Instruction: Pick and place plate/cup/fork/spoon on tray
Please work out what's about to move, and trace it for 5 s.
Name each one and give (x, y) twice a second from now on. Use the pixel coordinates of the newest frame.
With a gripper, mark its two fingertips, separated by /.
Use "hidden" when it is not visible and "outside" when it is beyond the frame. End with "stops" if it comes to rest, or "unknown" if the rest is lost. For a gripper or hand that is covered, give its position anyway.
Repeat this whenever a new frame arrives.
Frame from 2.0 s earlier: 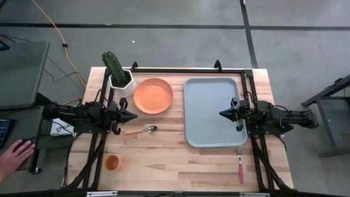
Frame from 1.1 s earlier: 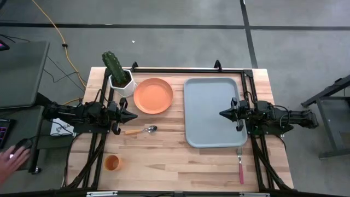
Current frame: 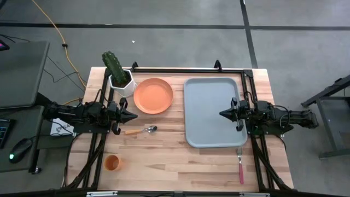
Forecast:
robot's right gripper: (219, 114)/(219, 114) (219, 114)/(219, 114) (219, 114)/(219, 114) (219, 114)/(219, 114) (219, 114)/(219, 114) (219, 114)/(219, 114) (223, 110)/(223, 110) (239, 88)/(239, 88) (220, 77)/(220, 76) (213, 110)/(213, 110) (213, 101)/(214, 101)

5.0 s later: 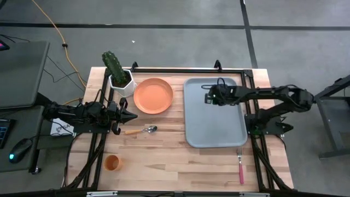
gray-blue tray: (214, 112) (214, 112) (212, 111) (208, 120) (207, 125) (207, 125) (205, 124) (203, 121) (202, 117) (203, 112) (203, 112)
orange plate: (153, 96) (153, 96) (153, 96) (148, 103) (145, 107) (144, 108) (144, 108) stops
robot's right gripper: (213, 101)/(214, 101) (210, 96)/(216, 97) (206, 102)/(212, 99) (202, 114)/(204, 108) (204, 109)/(208, 103) (221, 112)/(227, 109) (221, 140)/(222, 139) (228, 144)/(228, 144) (223, 133)/(223, 133) (228, 119)/(228, 119) (194, 92)/(194, 92)

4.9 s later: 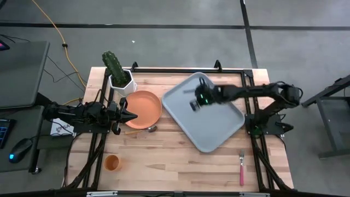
gray-blue tray: (203, 112) (202, 112) (199, 118) (197, 123) (197, 128) (197, 129) (197, 129) (196, 126) (198, 117) (196, 109) (195, 107)
orange plate: (142, 109) (141, 110) (137, 112) (133, 113) stops
robot's right gripper: (197, 99)/(197, 99) (188, 89)/(188, 89) (185, 93)/(185, 93) (176, 110)/(176, 110) (193, 120)/(193, 120) (225, 140)/(225, 140) (227, 139)/(227, 139) (229, 131)/(229, 131) (231, 115)/(231, 115) (224, 99)/(224, 99) (220, 90)/(220, 90)

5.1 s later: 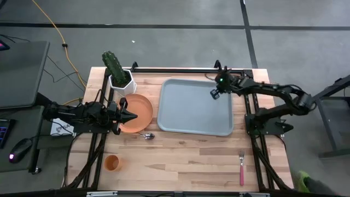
robot's left gripper: (137, 117)/(137, 117) (137, 117)/(137, 117) (135, 114)/(135, 114) (134, 108)/(134, 108) (145, 100)/(146, 103) (146, 103)/(148, 111) (148, 101)/(150, 109) (145, 107)/(149, 114) (144, 119)/(148, 125) (144, 122)/(149, 128) (146, 123)/(151, 129)
robot's right gripper: (217, 86)/(217, 86) (206, 73)/(206, 73) (206, 76)/(206, 76) (205, 82)/(205, 82) (204, 83)/(204, 83) (205, 85)/(205, 85) stops

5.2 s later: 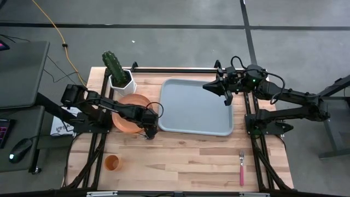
orange plate: (133, 113) (133, 113) (134, 112) (140, 108) (149, 97) (156, 88) (174, 91) (190, 106) (196, 107) stops
robot's left gripper: (146, 123)/(150, 128) (148, 124)/(149, 125) (147, 125)/(148, 125) (150, 119)/(150, 120) (156, 114)/(156, 114) (158, 107)/(158, 107) (172, 113)/(172, 113) (187, 124)/(187, 124) (192, 125)/(192, 125) stops
robot's right gripper: (203, 87)/(203, 87) (203, 87)/(203, 87) (203, 87)/(203, 87) (203, 87)/(203, 87) (204, 86)/(204, 86) (209, 73)/(209, 73) (222, 64)/(222, 64) (216, 70)/(216, 70) (212, 72)/(212, 72) stops

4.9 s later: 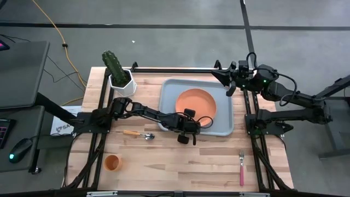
robot's left gripper: (191, 125)/(191, 126) (191, 124)/(190, 128) (191, 122)/(190, 130) (191, 117)/(189, 125) (179, 100)/(180, 110) (166, 100)/(165, 109) (158, 100)/(156, 108) (156, 108)/(153, 116) (147, 121)/(145, 129) (140, 128)/(137, 136) (141, 132)/(139, 140)
robot's right gripper: (211, 72)/(211, 72) (211, 72)/(211, 72) (212, 72)/(212, 72) (211, 72)/(211, 72) (211, 72)/(211, 72) (211, 74)/(211, 74) (211, 80)/(211, 80) (209, 83)/(209, 83) stops

